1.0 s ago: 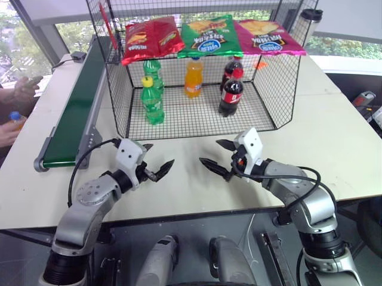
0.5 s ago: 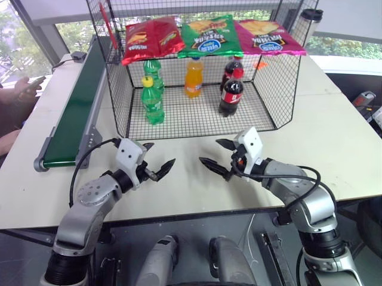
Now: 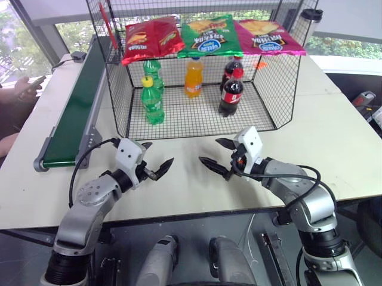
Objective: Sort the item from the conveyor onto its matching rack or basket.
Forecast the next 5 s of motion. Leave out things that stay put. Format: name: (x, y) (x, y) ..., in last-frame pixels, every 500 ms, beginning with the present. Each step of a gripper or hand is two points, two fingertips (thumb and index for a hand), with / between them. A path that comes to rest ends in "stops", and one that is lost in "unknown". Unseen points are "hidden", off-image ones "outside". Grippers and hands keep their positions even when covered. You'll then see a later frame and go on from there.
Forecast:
orange soda bottle with blue cap: hidden (31, 100) (83, 30) (88, 42) (80, 56) (73, 70) (62, 90) (51, 113) (41, 120) (31, 123) (97, 112)
left gripper: (153, 142)/(174, 157) (152, 142)/(173, 157) (149, 141)/(171, 156) (140, 140)/(163, 153) (97, 139)/(124, 147) (54, 138)/(85, 142) (40, 141)/(72, 142) (33, 141)/(65, 142) (36, 135)/(69, 136) (41, 129)/(73, 130) (103, 124)/(131, 131)
right gripper: (198, 157)/(215, 139) (198, 157)/(215, 140) (198, 157)/(214, 140) (197, 158)/(213, 140) (192, 163)/(205, 139) (188, 169)/(196, 138) (189, 173)/(198, 142) (190, 174)/(198, 144) (190, 173)/(199, 144) (190, 173)/(199, 144) (187, 160)/(198, 133)
hand on the left: (18, 133)/(19, 137) (30, 96)/(36, 103) (75, 9)/(85, 18) (55, 17)/(75, 25) (39, 47)/(57, 54) (24, 77)/(39, 83) stops
hand on the right: (28, 77)/(43, 80) (29, 77)/(44, 79) outside outside outside (13, 80)/(32, 83) (15, 82)/(33, 84) (17, 82)/(35, 83) (17, 81)/(34, 83) stops

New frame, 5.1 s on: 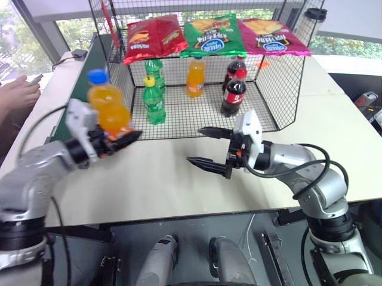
orange soda bottle with blue cap: (110, 110) (175, 136) (186, 135) (190, 134) (190, 135) (191, 136) (197, 124) (202, 107) (196, 103) stops
left gripper: (116, 123)/(143, 131) (185, 144)/(194, 162) (195, 144)/(205, 162) (198, 143)/(208, 162) (196, 141)/(208, 162) (191, 139)/(202, 163) (171, 130)/(186, 151) (148, 120)/(170, 135) (150, 124)/(173, 139) (153, 126)/(176, 141) (153, 127)/(176, 141)
right gripper: (186, 158)/(198, 130) (181, 144)/(195, 115) (177, 141)/(193, 114) (176, 140)/(191, 116) (177, 139)/(190, 119) (179, 138)/(192, 118) (185, 124)/(200, 108) (191, 105)/(207, 93) (186, 99)/(202, 89) (183, 98)/(205, 86) (185, 94)/(207, 82)
hand on the left: (26, 76)/(39, 85) (24, 77)/(38, 86) (23, 79)/(37, 87) (22, 81)/(37, 87) (21, 80)/(38, 88) (21, 81)/(37, 89) (18, 101)/(29, 107) (13, 132)/(15, 137) (7, 148)/(6, 154) stops

